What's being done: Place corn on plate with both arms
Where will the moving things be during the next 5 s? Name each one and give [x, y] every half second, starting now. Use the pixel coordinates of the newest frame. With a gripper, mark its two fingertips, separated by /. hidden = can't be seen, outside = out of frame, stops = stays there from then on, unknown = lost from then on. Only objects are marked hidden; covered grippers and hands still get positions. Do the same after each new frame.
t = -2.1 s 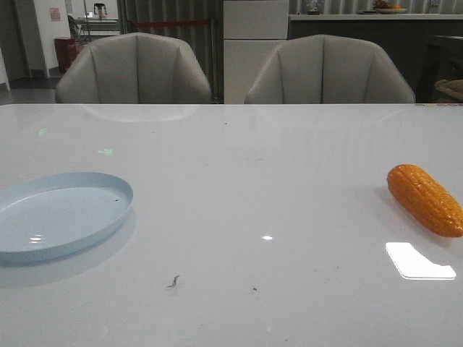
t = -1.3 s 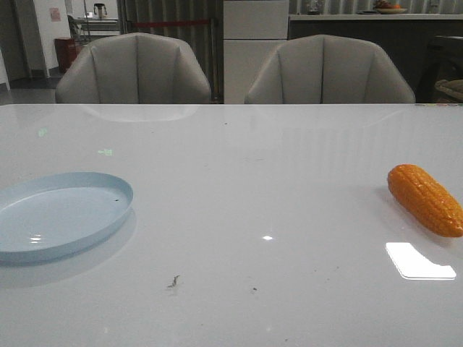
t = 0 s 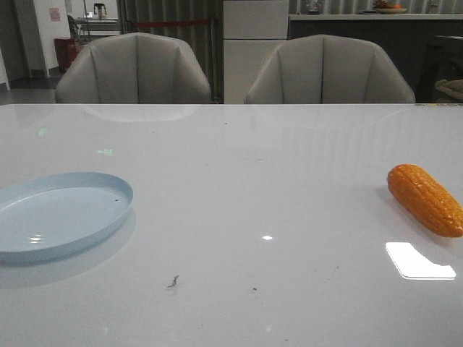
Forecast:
light blue plate: [49, 215] [49, 215] [49, 215] [65, 212] [84, 208] [128, 195] [199, 195] [227, 223] stops
robot's left gripper: outside outside outside outside/[1, 185] outside/[0, 226] [69, 176]/[77, 177] [163, 166]/[171, 166] [162, 206]/[194, 206] [139, 115]/[176, 114] outside/[14, 104] outside
robot's right gripper: outside outside outside outside outside outside outside outside outside [462, 88]/outside [413, 169]/[457, 174]

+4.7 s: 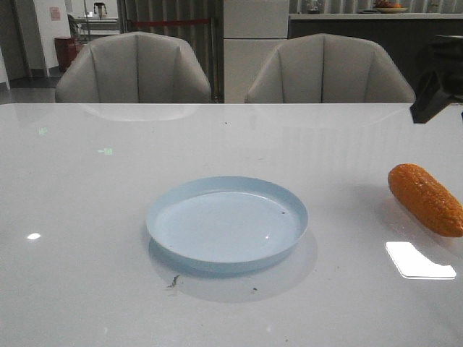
orange corn cob: [426, 200] [429, 200] [416, 168] [307, 152] [238, 168] [229, 208] stops
robot's right gripper: [435, 113]/outside [410, 195]/[454, 199] [396, 177]/[431, 179] [265, 97]/[293, 93] [205, 183]/[231, 171] [198, 220]/[227, 209] [178, 180]/[214, 171] [313, 29]/[348, 40] outside outside outside

